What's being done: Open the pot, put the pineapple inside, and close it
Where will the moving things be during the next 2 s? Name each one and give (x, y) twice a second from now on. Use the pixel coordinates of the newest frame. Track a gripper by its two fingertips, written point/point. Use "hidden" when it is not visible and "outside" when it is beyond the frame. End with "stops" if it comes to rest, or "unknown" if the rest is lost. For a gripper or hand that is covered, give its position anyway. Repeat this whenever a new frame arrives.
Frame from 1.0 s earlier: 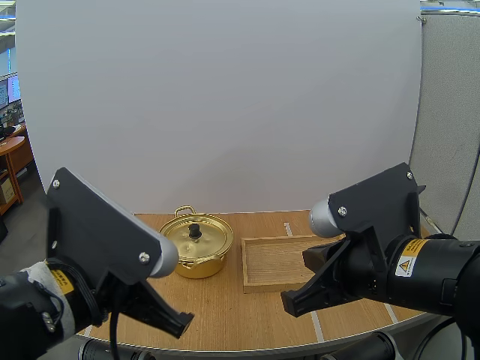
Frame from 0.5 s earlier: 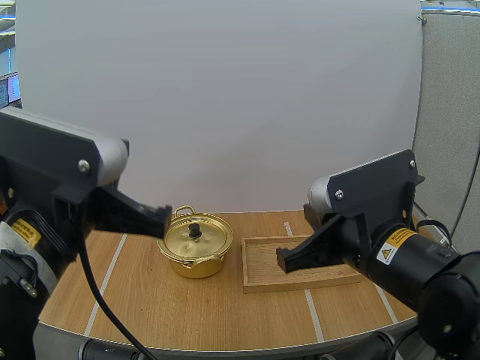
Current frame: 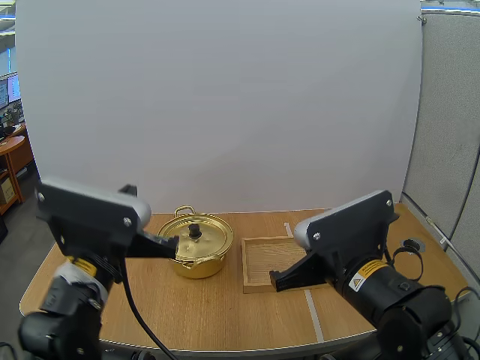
left gripper: (175, 247)/(131, 189) (181, 265)/(138, 216) (187, 284)/(145, 242) (189, 293)/(146, 253) (188, 293)/(145, 254)
right gripper: (274, 281)/(306, 236) (277, 292)/(307, 251) (280, 301)/(307, 264) stops

